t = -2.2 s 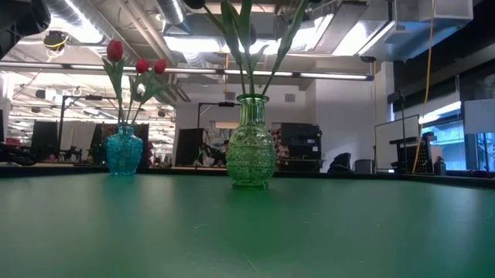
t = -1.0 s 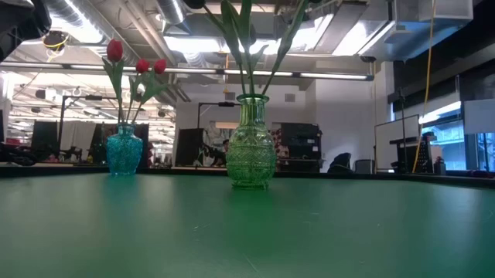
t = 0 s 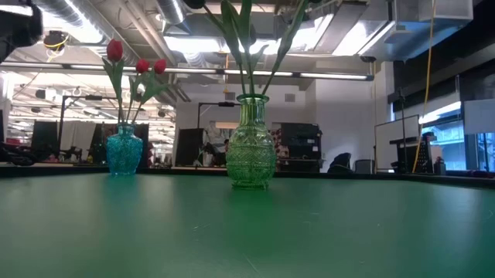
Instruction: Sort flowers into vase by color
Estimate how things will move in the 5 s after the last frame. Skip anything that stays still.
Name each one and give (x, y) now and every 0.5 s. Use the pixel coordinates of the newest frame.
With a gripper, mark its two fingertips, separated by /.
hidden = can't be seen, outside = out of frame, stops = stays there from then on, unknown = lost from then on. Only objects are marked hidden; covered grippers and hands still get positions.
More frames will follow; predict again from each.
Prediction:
robot's left gripper: outside outside outside outside outside (124, 0)/outside (108, 13)/(106, 12) (108, 45)/(106, 44) (111, 51)/(109, 50) stops
robot's right gripper: outside outside outside outside outside (391, 17)/(390, 19) (386, 53)/(385, 54) (384, 81)/(383, 82) stops

